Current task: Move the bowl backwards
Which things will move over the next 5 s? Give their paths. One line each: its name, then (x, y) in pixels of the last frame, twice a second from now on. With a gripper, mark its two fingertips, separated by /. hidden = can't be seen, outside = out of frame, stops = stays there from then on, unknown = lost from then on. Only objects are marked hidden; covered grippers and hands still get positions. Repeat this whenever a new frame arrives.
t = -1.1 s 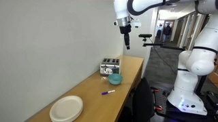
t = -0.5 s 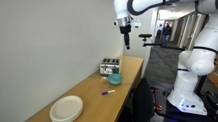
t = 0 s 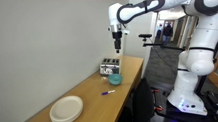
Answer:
teal bowl: (115, 79) (115, 79) (115, 79) (115, 79) (115, 79) (115, 79) (115, 79) (113, 78) (110, 77) (102, 77) (101, 81)
gripper: (119, 49)/(118, 53) (114, 61)/(111, 65) (113, 60)/(110, 64) (112, 63)/(109, 67) (116, 74)/(112, 78) (116, 79)/(112, 83) (114, 80)/(111, 83) (111, 81)/(110, 82) (107, 80)/(107, 80) (99, 80)/(98, 81) (98, 85)/(98, 85)

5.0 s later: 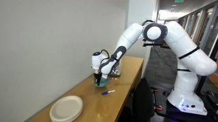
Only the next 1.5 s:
gripper: (98, 85)/(98, 85) (97, 84)/(96, 87) (101, 76)/(98, 81) (105, 71)/(103, 77)

